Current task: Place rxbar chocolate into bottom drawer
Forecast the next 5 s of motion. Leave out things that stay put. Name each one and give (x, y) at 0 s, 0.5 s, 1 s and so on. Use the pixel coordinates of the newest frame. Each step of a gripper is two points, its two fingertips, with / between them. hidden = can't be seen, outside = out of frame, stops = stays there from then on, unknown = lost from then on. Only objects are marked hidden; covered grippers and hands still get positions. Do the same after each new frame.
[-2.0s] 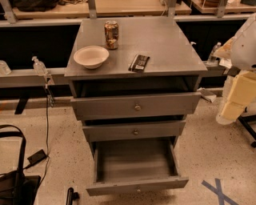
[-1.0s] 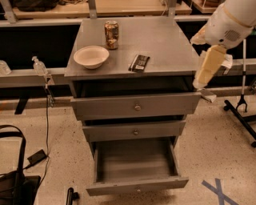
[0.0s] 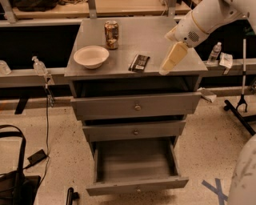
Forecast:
black rxbar chocolate bar: (139, 63) (139, 63) (139, 63) (139, 63) (139, 63) (139, 63) (139, 63) (137, 63) (133, 61) (134, 67) (136, 83)
robot gripper with yellow fingers: (163, 73)/(165, 37) (155, 69)/(161, 36) (148, 69)/(156, 37) (144, 72)/(152, 41) (141, 75)/(149, 44) (138, 77)/(144, 48) (135, 79)/(138, 52) (132, 72)/(133, 55) (130, 68)/(129, 56) (131, 74)/(130, 61) (133, 91)/(131, 76)

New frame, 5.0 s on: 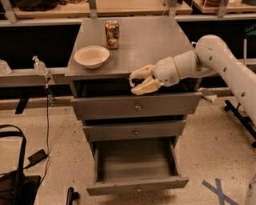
black rxbar chocolate bar: (136, 83) (133, 96) (135, 113) (138, 122) (140, 125) (146, 135) (150, 140) (151, 142) (156, 149) (155, 151) (155, 153)
robot gripper with yellow fingers: (133, 91)/(131, 76) (131, 104)/(129, 89) (133, 121)/(131, 106) (135, 131)/(135, 115) (136, 134)/(137, 117) (143, 144)/(143, 126) (147, 149)/(148, 131) (148, 151)/(149, 134) (152, 156)/(154, 141) (152, 158)/(154, 143) (152, 160)/(153, 146)

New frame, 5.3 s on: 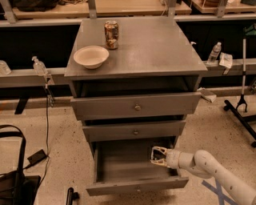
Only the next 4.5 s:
black rxbar chocolate bar: (154, 154) (151, 154) (148, 155) (145, 156) (144, 157) (142, 164) (141, 166) stops
robot gripper with yellow fingers: (152, 161)/(153, 148) (148, 161)/(150, 148) (145, 162)/(146, 149) (142, 163)/(144, 150) (141, 164)/(142, 151) (143, 170)/(146, 149) (144, 177)/(150, 145) stops

